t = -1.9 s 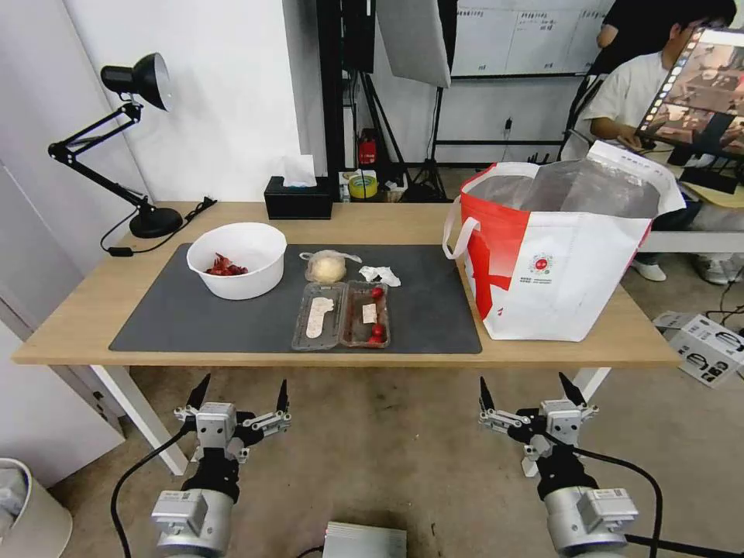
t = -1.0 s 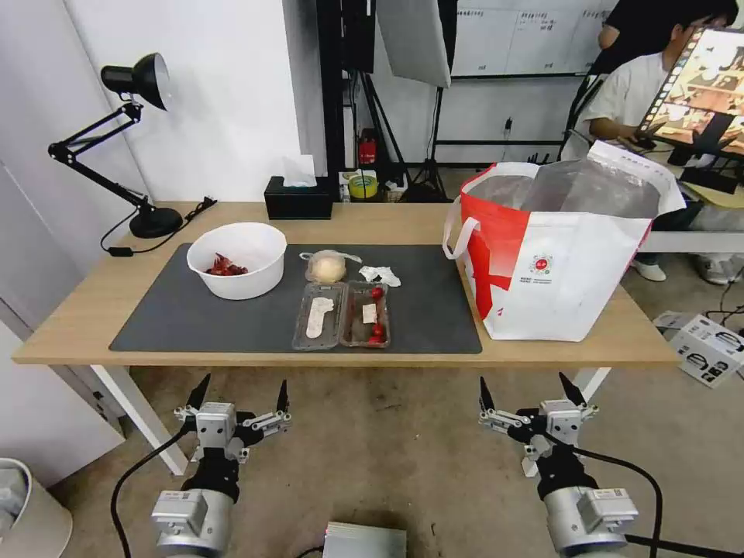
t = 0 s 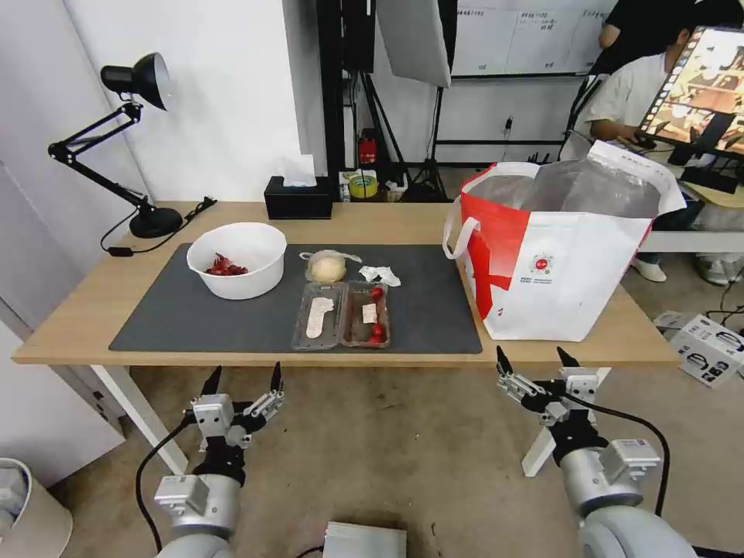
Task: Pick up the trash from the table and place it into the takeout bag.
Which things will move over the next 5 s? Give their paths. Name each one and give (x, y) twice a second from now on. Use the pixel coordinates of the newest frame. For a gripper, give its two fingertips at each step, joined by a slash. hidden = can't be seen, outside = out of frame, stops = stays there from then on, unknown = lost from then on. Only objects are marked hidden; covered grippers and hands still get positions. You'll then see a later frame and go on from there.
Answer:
clear plastic clamshell box: (342, 316) (342, 316) (342, 316) (342, 316) (342, 316) (345, 314) (348, 312) (351, 310) (361, 312) stops
robot's left gripper: (218, 369)/(276, 363) (269, 372)/(318, 362) (322, 368)/(351, 343) (328, 362)/(354, 335) (329, 356)/(353, 328) (330, 352)/(354, 324) (317, 339)/(342, 312) (315, 318)/(341, 292) (360, 322)/(387, 299) (369, 327)/(382, 317) (378, 325)/(378, 325)
robot's right gripper: (561, 351)/(501, 350) (549, 350)/(492, 349) (550, 349)/(492, 349) (554, 348)/(496, 349) (557, 346)/(498, 347) (560, 347)/(500, 348) (559, 348)/(500, 348) (558, 347)/(499, 348) (562, 346)/(502, 347) (552, 338)/(496, 338) (504, 311)/(465, 306)

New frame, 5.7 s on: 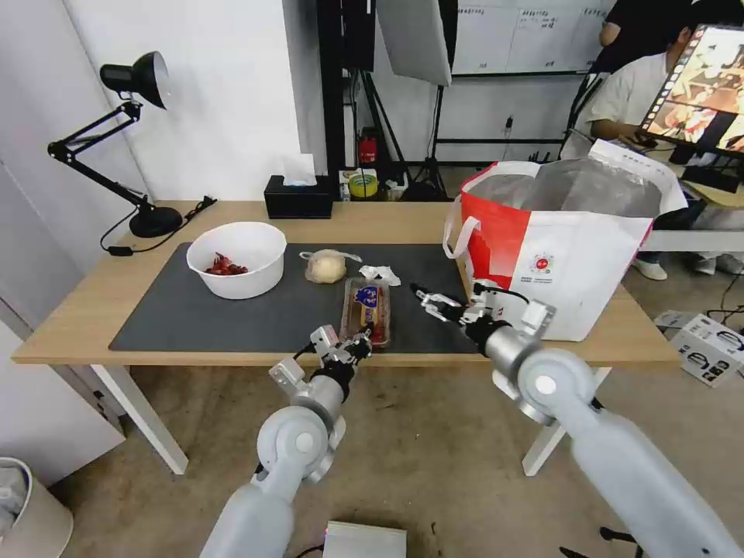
clear plastic clamshell box: (366, 313) (366, 313) (366, 313) (366, 313) (366, 313) (369, 301) (375, 283) (380, 264) (477, 123) (551, 133) (569, 174)
robot's left gripper: (372, 324)/(372, 324) (369, 324)/(369, 324) (368, 325)/(368, 325) (367, 326)/(367, 326) (366, 326)/(367, 325) (338, 324)/(356, 315) (258, 328)/(306, 329) (219, 348)/(273, 354) (223, 358)/(276, 363) (231, 360)/(284, 366) (239, 363)/(291, 369)
robot's right gripper: (445, 297)/(413, 287) (407, 303)/(376, 292) (393, 314)/(367, 303) (386, 314)/(368, 307) (376, 312)/(376, 312) (377, 312)/(377, 312) (383, 302)/(383, 302) (391, 258)/(391, 258) (488, 122)/(488, 122) (574, 130)/(574, 129) (587, 169)/(587, 169)

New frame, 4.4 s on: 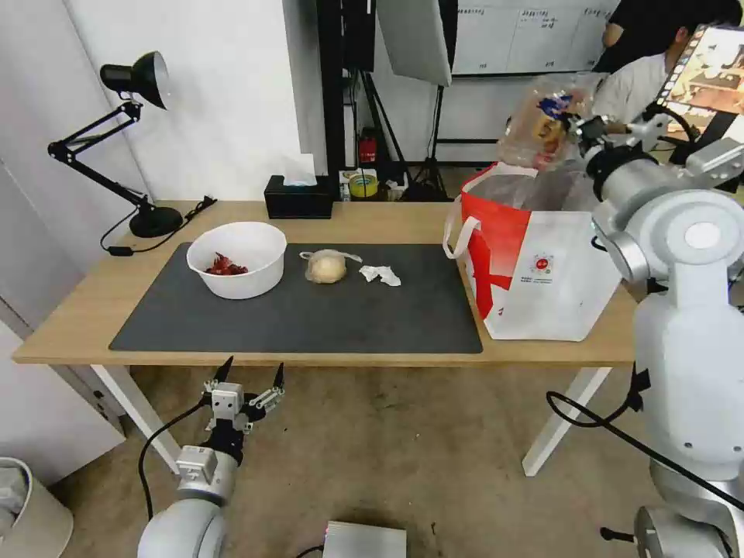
clear plastic clamshell box: (546, 122) (567, 174) (578, 174) (574, 179) hidden hidden hidden hidden hidden hidden hidden
robot's left gripper: (231, 360)/(283, 365) (237, 363)/(289, 369) (241, 365)/(293, 370) (245, 366)/(296, 372) (246, 366)/(297, 371) (246, 367)/(298, 372) (244, 364)/(296, 370) (235, 362)/(288, 367) (227, 364)/(281, 368) stops
robot's right gripper: (568, 119)/(568, 119) (586, 165)/(586, 165) (594, 171)/(594, 170) (594, 169)/(594, 169) (588, 181)/(582, 174) (596, 158)/(576, 131) (530, 183)/(477, 192) (554, 288)/(493, 301) (538, 364)/(483, 371) (524, 367)/(474, 374) (493, 310)/(443, 323)

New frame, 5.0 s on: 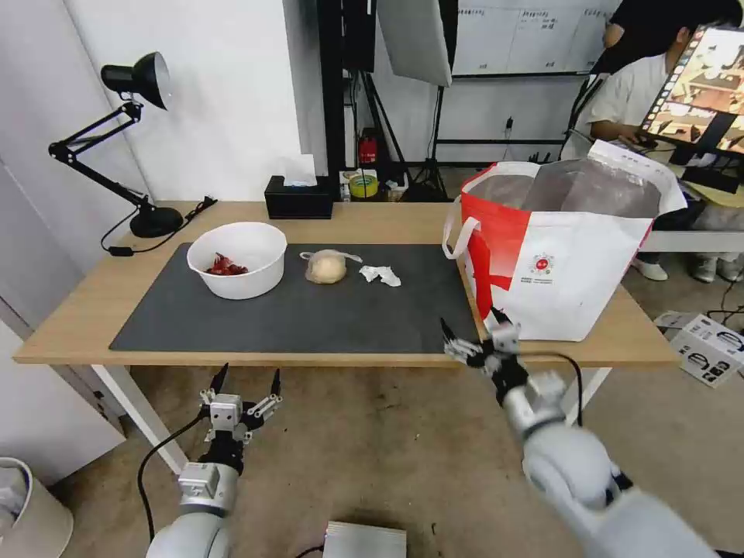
crumpled white tissue: (380, 276) (380, 276) (380, 276) (379, 275) (378, 274) (382, 260) (417, 201) (501, 173) (567, 173) hidden hidden
robot's left gripper: (226, 367)/(279, 371) (218, 368)/(273, 371) (216, 368)/(270, 371) (210, 367)/(265, 369) (207, 367)/(262, 369) (208, 369)/(263, 371) (212, 374)/(267, 376) (219, 376)/(274, 379) (227, 378)/(281, 382) stops
robot's right gripper: (493, 310)/(443, 323) (440, 269)/(398, 280) (413, 260)/(374, 270) (395, 266)/(368, 273) (381, 274)/(375, 275) (383, 262)/(382, 262) (426, 193)/(426, 193) (561, 150)/(561, 150) (585, 170)/(579, 169) (595, 179)/(557, 172) (590, 135)/(533, 122)

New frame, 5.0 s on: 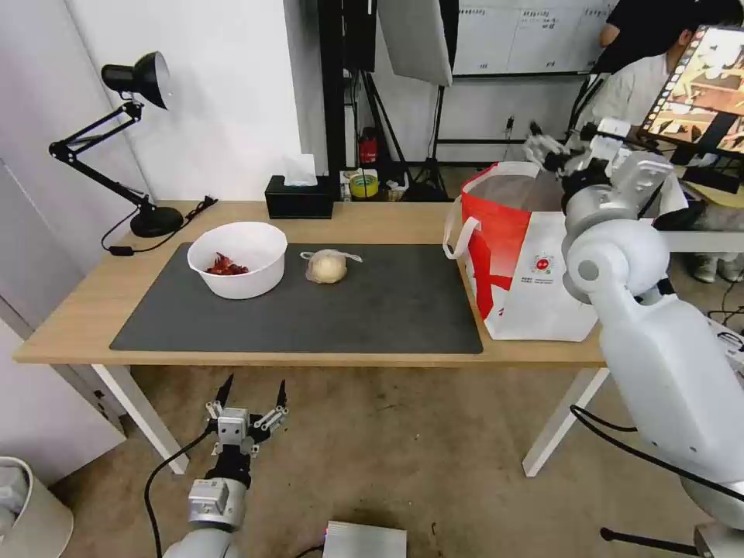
robot's left gripper: (231, 378)/(284, 382) (230, 377)/(284, 381) (226, 375)/(280, 379) (223, 376)/(278, 379) (222, 378)/(277, 381) (220, 379)/(275, 381) (212, 380)/(268, 381) (204, 381)/(261, 381) (201, 380)/(258, 380) stops
robot's right gripper: (590, 135)/(533, 122) (526, 155)/(468, 173) (562, 264)/(498, 282) (549, 364)/(490, 373) (537, 378)/(484, 384) (490, 320)/(441, 329) (414, 269)/(372, 277) (373, 259)/(334, 267) (354, 257)/(316, 266) (342, 262)/(306, 271) (337, 267)/(320, 272)

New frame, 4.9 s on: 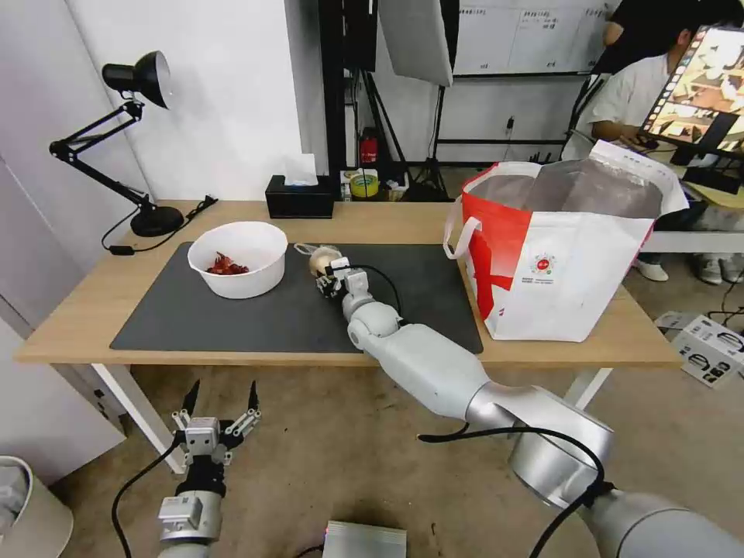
plastic-wrapped bun: (324, 262) (332, 261) (352, 253) (386, 243) (469, 181) (531, 144) (543, 159) hidden hidden hidden hidden
robot's left gripper: (196, 384)/(254, 384) (200, 383)/(258, 383) (198, 381)/(256, 381) (200, 383)/(257, 383) (207, 384)/(263, 385) (208, 387)/(264, 388) (208, 390)/(265, 391) (211, 390)/(268, 391) stops
robot's right gripper: (338, 266)/(317, 272) (337, 273)/(335, 273) (357, 267)/(355, 268) (386, 257)/(383, 258) (460, 179)/(457, 179) (530, 166)/(527, 165) (540, 177)/(536, 175) (563, 185)/(530, 173) (580, 177)/(529, 155) (506, 124)/(455, 119) (516, 227)/(457, 246)

